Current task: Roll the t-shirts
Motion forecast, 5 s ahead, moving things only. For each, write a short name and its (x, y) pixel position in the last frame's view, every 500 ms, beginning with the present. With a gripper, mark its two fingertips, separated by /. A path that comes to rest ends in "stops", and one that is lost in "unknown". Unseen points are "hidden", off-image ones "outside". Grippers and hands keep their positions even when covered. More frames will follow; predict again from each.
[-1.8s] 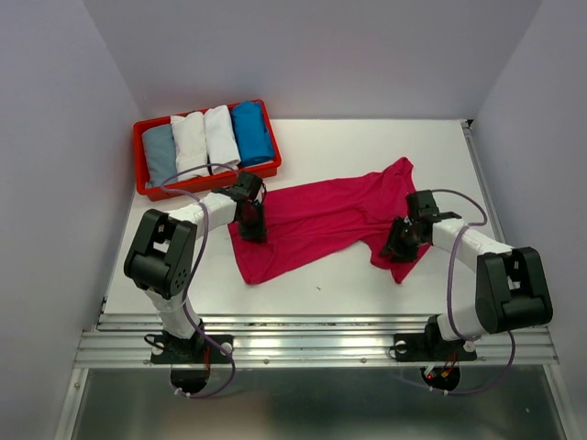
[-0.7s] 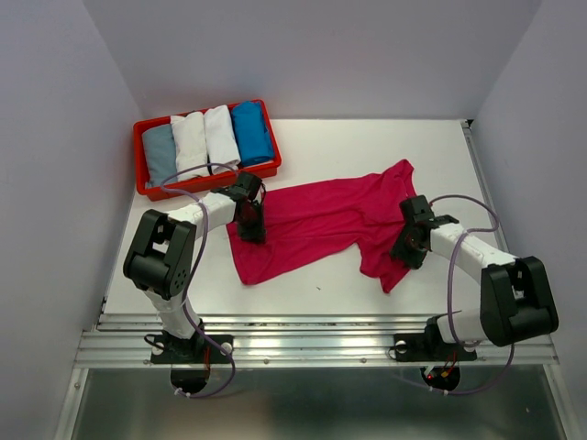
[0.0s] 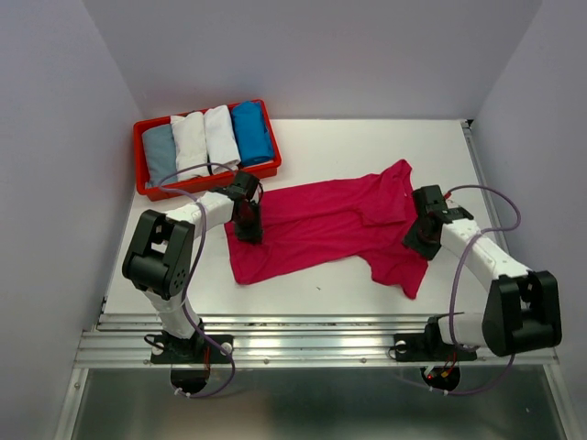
crimson t-shirt: (332, 223) (334, 224) (335, 230) (336, 235) (336, 235) (336, 235) (337, 236) (338, 242) stops
robot's left gripper: (255, 242)/(260, 242) (255, 241)/(260, 241) (254, 239)/(259, 238) (253, 236)/(258, 236) (250, 234)/(255, 234) (249, 234)/(254, 234) (249, 234)/(254, 234) (249, 234)/(255, 233) (256, 214)/(261, 213) stops
robot's right gripper: (409, 248)/(421, 256) (381, 270)/(393, 276) (386, 290)/(398, 298) (388, 234)/(402, 247) (390, 224)/(399, 235) (393, 231)/(394, 233) (399, 226)/(399, 226) (397, 245)/(402, 251) (418, 215)/(425, 221) (411, 207)/(417, 211) (414, 210)/(414, 210)

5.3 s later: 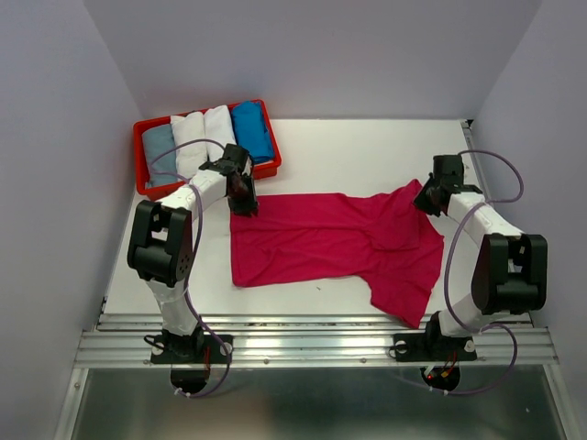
robot's left gripper: (252, 215)/(257, 214) (251, 215)/(255, 214) (251, 215)/(256, 214) (251, 214)/(256, 213) (250, 221)/(255, 219) (245, 226)/(250, 224) (246, 210)/(251, 209) (248, 219)/(253, 218) stops
robot's right gripper: (418, 206)/(418, 206) (423, 217)/(423, 217) (432, 219)/(432, 219) (431, 235)/(431, 235) (433, 236)/(433, 236) (429, 232)/(436, 237) (418, 191)/(422, 194) (418, 210)/(421, 212) (421, 211)/(424, 213) (420, 196)/(422, 198) (415, 183)/(420, 187)

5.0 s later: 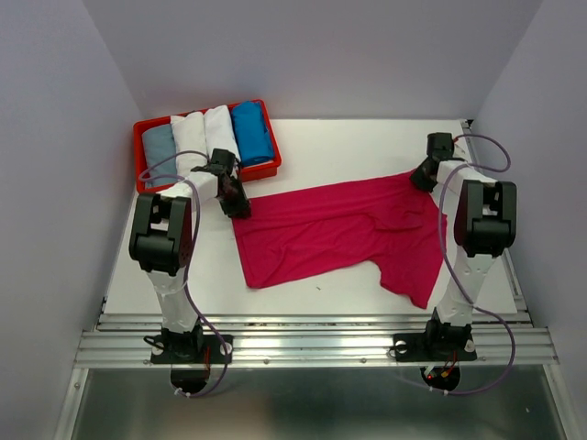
crimson t-shirt: (347, 233) (345, 234) (345, 234) (345, 234) (345, 234) (345, 234) (345, 230) (344, 222) stops
robot's left gripper: (245, 217)/(249, 215) (233, 217)/(238, 215) (232, 222)/(237, 219) (234, 222)/(238, 220) (234, 222)/(239, 220) (237, 224)/(242, 222) (239, 228)/(244, 226) (239, 225)/(244, 223) (238, 221)/(243, 219) (232, 213)/(237, 211) (232, 215)/(237, 213)
robot's right gripper: (415, 183)/(420, 187) (422, 191)/(434, 202) (417, 226)/(424, 231) (421, 225)/(421, 225) (423, 224)/(425, 225) (421, 205)/(422, 205) (416, 193)/(416, 194) (413, 181)/(414, 181) (412, 176)/(414, 179) (416, 195)/(423, 201) (414, 208)/(420, 212)

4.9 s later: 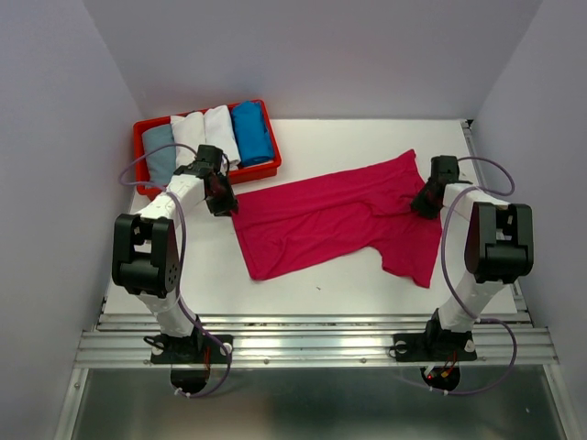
robot's right gripper: (414, 209)/(420, 214) (414, 206)/(420, 210) (414, 204)/(419, 208) (417, 203)/(417, 203) (418, 201)/(420, 202) (417, 203)/(420, 205) (417, 205)/(422, 208) (420, 206)/(420, 206) (423, 203)/(423, 203) (421, 213)/(421, 213) (422, 227)/(422, 227)

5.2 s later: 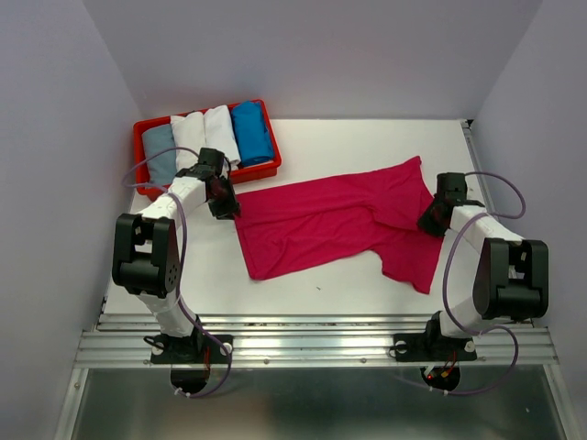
crimson t-shirt: (346, 221) (346, 221) (343, 215) (340, 210) (336, 210) stops
robot's left gripper: (235, 218)/(240, 216) (246, 220)/(251, 218) (246, 228)/(250, 226) (237, 219)/(242, 217) (230, 221)/(238, 218) (238, 275)/(257, 268) (243, 269)/(255, 263) (248, 265)/(248, 265) stops
robot's right gripper: (421, 227)/(426, 230) (418, 202)/(419, 202) (411, 206)/(411, 206) (408, 194)/(408, 194) (417, 180)/(428, 189) (410, 226)/(423, 237) (408, 239)/(421, 250) (408, 242)/(422, 255) (411, 259)/(424, 272) (409, 272)/(418, 281) (417, 274)/(417, 274)

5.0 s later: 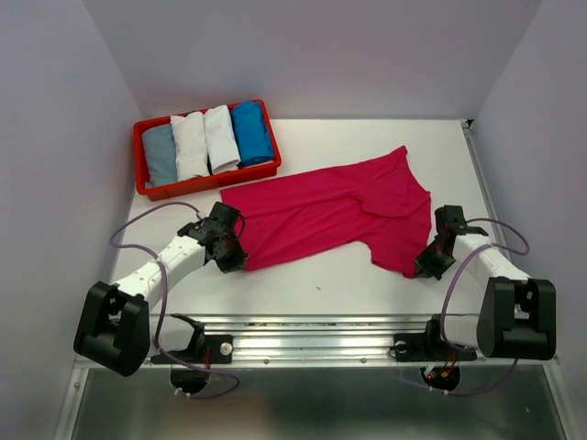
crimson t-shirt: (335, 211) (333, 212) (330, 210) (328, 205) (328, 199) (326, 201) (325, 209) (325, 215) stops
robot's left gripper: (244, 267)/(244, 267) (242, 272)/(242, 272) (242, 270)/(242, 270) (239, 250)/(239, 250) (229, 235)/(229, 235) (229, 236)/(229, 236) (230, 266)/(230, 266) (229, 272)/(234, 268) (226, 234)/(227, 233) (229, 224)/(230, 223) (232, 212)/(233, 211)
robot's right gripper: (417, 274)/(417, 274) (424, 262)/(424, 262) (429, 243)/(429, 243) (423, 202)/(423, 202) (415, 171)/(415, 171) (412, 174)/(412, 174) (422, 228)/(422, 228) (423, 241)/(423, 241) (424, 243)/(424, 243) (425, 251)/(425, 251) (428, 253)/(428, 253)

